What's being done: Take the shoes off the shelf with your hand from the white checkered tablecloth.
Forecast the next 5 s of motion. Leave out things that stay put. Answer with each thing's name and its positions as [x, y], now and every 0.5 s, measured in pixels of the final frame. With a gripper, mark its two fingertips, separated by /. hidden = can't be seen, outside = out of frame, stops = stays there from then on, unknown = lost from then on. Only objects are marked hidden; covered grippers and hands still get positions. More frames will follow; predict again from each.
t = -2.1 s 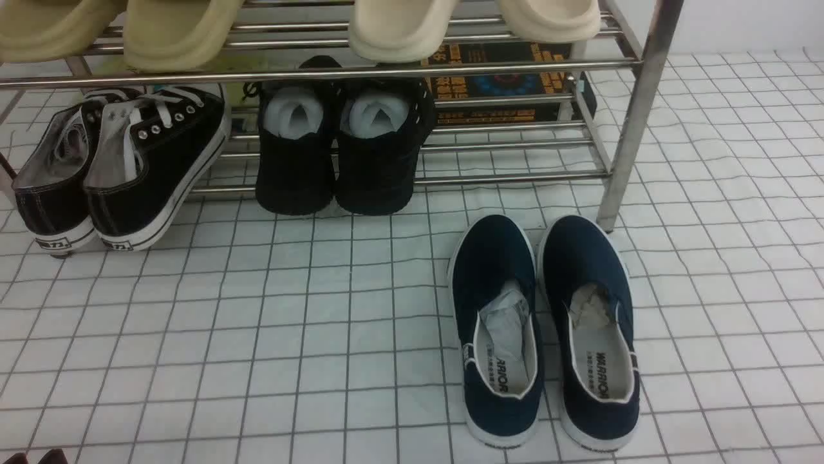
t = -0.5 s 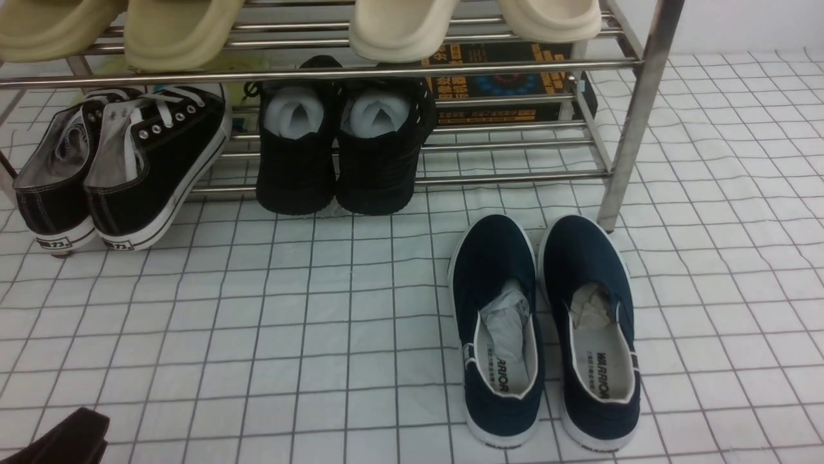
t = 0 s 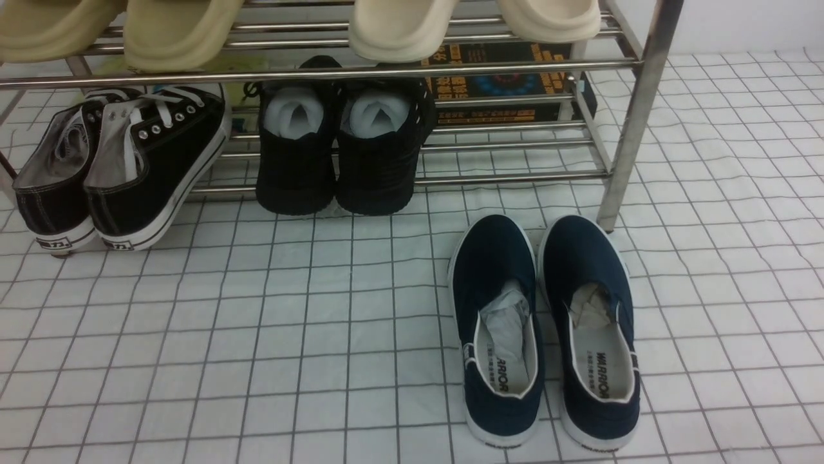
black canvas sneaker with white laces: [80, 168] [80, 168] [80, 168] [80, 168] [80, 168] [72, 168] [54, 160] [42, 192] [36, 245] [47, 342] [59, 361]
cream slipper: [550, 18] [550, 18] [550, 18] [550, 18] [550, 18] [550, 18] [550, 18] [536, 24] [538, 45] [640, 49] [645, 61]
robot's left gripper: outside [82, 210]/[87, 204] outside [4, 214]/[31, 171] [26, 227]/[49, 187] [37, 233]/[55, 201] [5, 227]/[9, 223] outside outside outside outside

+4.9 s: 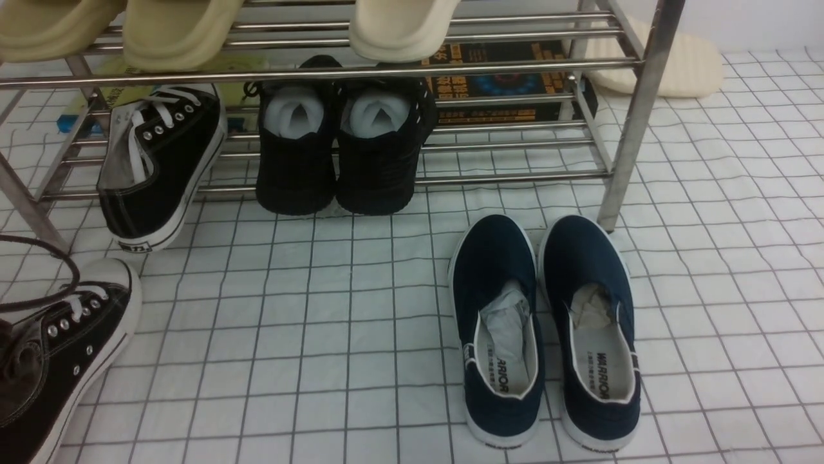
black canvas sneaker with white laces: [161, 165] [161, 165] [161, 165] [134, 207] [100, 260] [113, 295] [138, 325] [157, 352] [149, 363] stops
robot's left gripper: outside outside/[21, 217] [85, 211]/[121, 178] [112, 229]/[115, 227] [26, 313]/[30, 310] [70, 397]/[74, 394] [105, 382]/[110, 379] [87, 409]/[95, 405] [68, 426]/[88, 416] [45, 363]/[75, 355] [67, 376]/[67, 376]

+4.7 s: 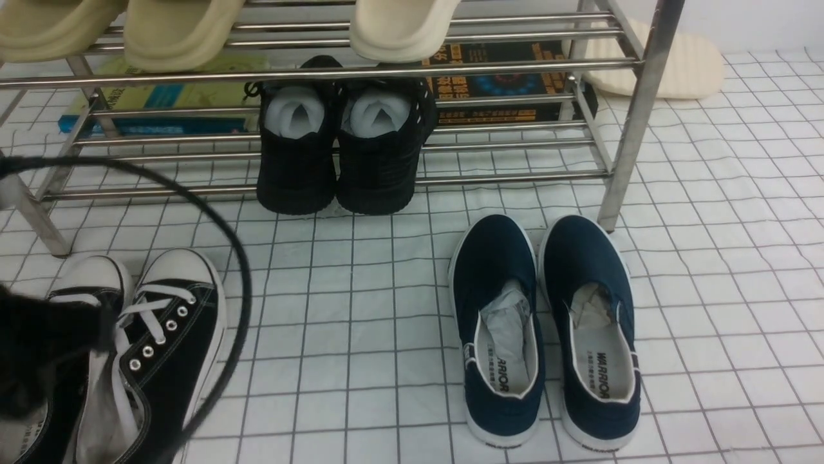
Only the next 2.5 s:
robot's left gripper: [36, 387]/[36, 387] [64, 380]/[64, 380] [60, 407]/[62, 407] [26, 449]/[30, 449] outside outside

